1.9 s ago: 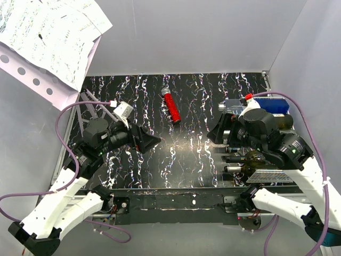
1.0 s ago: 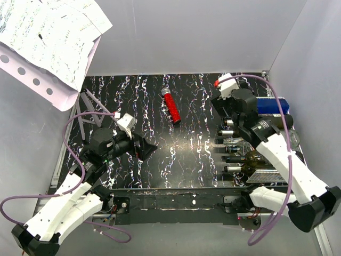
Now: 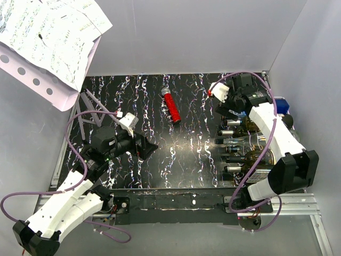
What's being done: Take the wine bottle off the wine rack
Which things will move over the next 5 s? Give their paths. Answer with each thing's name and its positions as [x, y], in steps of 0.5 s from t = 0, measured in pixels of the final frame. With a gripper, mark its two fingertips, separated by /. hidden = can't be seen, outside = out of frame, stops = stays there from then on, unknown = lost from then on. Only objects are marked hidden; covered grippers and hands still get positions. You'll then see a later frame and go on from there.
blue square glass bottle: [256, 106] [256, 106] [256, 106] [256, 106] [256, 106] [253, 105] [251, 103] [248, 103] [244, 103] [233, 105] [194, 108]
red glitter microphone: [171, 106] [171, 106] [171, 106] [171, 106] [171, 106] [171, 106] [171, 106] [171, 106] [171, 106] [171, 106] [158, 99]
robot's right gripper: [231, 113]/[239, 97] [231, 113]/[238, 97] [231, 115]/[237, 98] [231, 113]/[236, 97] [231, 113]/[236, 97] [227, 113]/[231, 97] [228, 109]/[234, 94] [227, 110]/[233, 96] [223, 110]/[230, 96] [226, 103]/[228, 99] [224, 111]/[230, 105]

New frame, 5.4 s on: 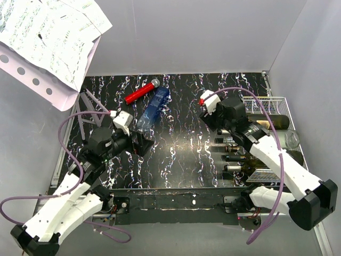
blue square glass bottle: [153, 110] [153, 109] [154, 109] [155, 109] [162, 115] [170, 123] [174, 127] [175, 129] [175, 131] [175, 132] [177, 133]
red glitter microphone: [142, 91] [133, 83] [131, 82] stops
robot's left gripper: [137, 133]/[153, 141] [138, 126]/[156, 130] [137, 119]/[154, 125] [138, 123]/[153, 129] [147, 131]/[157, 133] [159, 134]/[169, 131] [166, 140]/[174, 133] [169, 139]/[175, 129] [170, 138]/[176, 128] [169, 141]/[174, 130] [169, 142]/[177, 126]
robot's right gripper: [207, 118]/[217, 108] [207, 120]/[221, 109] [213, 127]/[226, 113] [214, 130]/[227, 116] [209, 133]/[222, 118] [193, 135]/[201, 120] [180, 141]/[186, 124] [175, 139]/[183, 123] [169, 138]/[177, 122] [167, 137]/[173, 124] [170, 134]/[177, 123]

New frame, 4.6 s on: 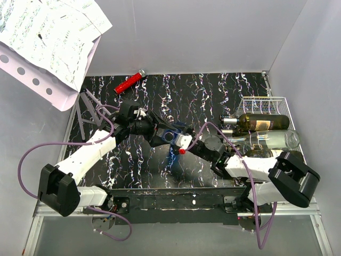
blue square glass bottle: [175, 132] [178, 133] [182, 133] [188, 111] [195, 91] [197, 81] stops
robot's left gripper: [170, 141]/[174, 130] [169, 141]/[177, 125] [165, 131]/[175, 121] [147, 127]/[162, 132] [141, 133]/[156, 141] [142, 132]/[157, 140] [142, 132]/[158, 140] [141, 131]/[156, 140] [140, 131]/[156, 139] [137, 129]/[153, 138] [136, 129]/[153, 137]
robot's right gripper: [167, 137]/[173, 124] [170, 134]/[178, 123] [176, 131]/[185, 121] [183, 108]/[194, 102] [188, 79]/[199, 75] [192, 71]/[203, 68] [192, 63]/[206, 61] [203, 57]/[221, 50] [214, 102]/[226, 86] [228, 124]/[235, 108] [231, 129]/[236, 116]

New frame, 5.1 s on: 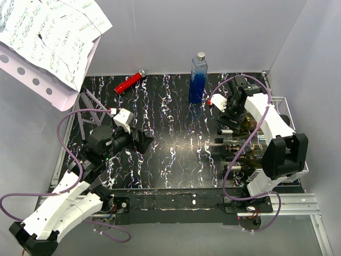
dark green wine bottle with brown label: [259, 122] [260, 122] [261, 122] [259, 118] [257, 114] [255, 114] [252, 112] [250, 107] [238, 99] [206, 89] [179, 88]
robot's left gripper: [136, 129]/[153, 137] [136, 129]/[153, 137] [136, 129]/[153, 137] [134, 128]/[152, 137] [134, 129]/[152, 137] [134, 129]/[151, 137] [134, 129]/[151, 137] [133, 129]/[151, 137] [131, 128]/[149, 135] [127, 127]/[146, 133] [127, 126]/[146, 133]
robot's right gripper: [232, 130]/[237, 117] [234, 128]/[238, 119] [235, 126]/[237, 119] [233, 116]/[236, 109] [237, 106]/[240, 100] [241, 105]/[245, 99] [241, 100]/[246, 96] [241, 96]/[246, 91] [233, 86]/[239, 81] [206, 70]/[212, 68] [174, 71]/[179, 70]

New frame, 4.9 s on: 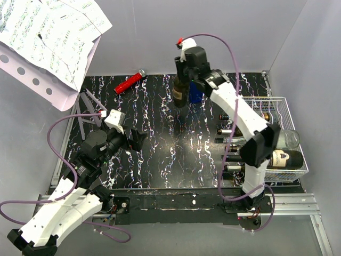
dark green wine bottle with brown label: [181, 87] [174, 88] [173, 90] stops
robot's right gripper: [179, 73]/[185, 71] [172, 71]/[178, 69] [171, 75]/[176, 74] [167, 73]/[175, 72] [164, 67]/[177, 63] [193, 78]/[208, 66] [225, 141]/[229, 125] [234, 151]/[237, 136] [238, 150]/[241, 136] [240, 149]/[244, 136] [240, 144]/[242, 135]

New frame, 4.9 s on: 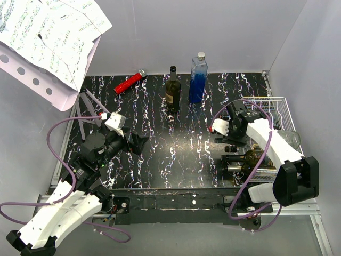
clear glass wine bottle: [267, 139] [266, 137] [265, 135] [263, 132] [258, 124] [237, 111] [227, 104] [217, 97] stops
robot's right gripper: [241, 145]/[243, 136] [240, 140]/[241, 131] [241, 132]/[244, 123] [237, 124]/[241, 115] [236, 112]/[241, 103] [218, 93]/[225, 85] [193, 82]/[201, 76] [212, 73]/[221, 71] [215, 76]/[223, 76] [214, 72]/[228, 71] [220, 69]/[236, 63]

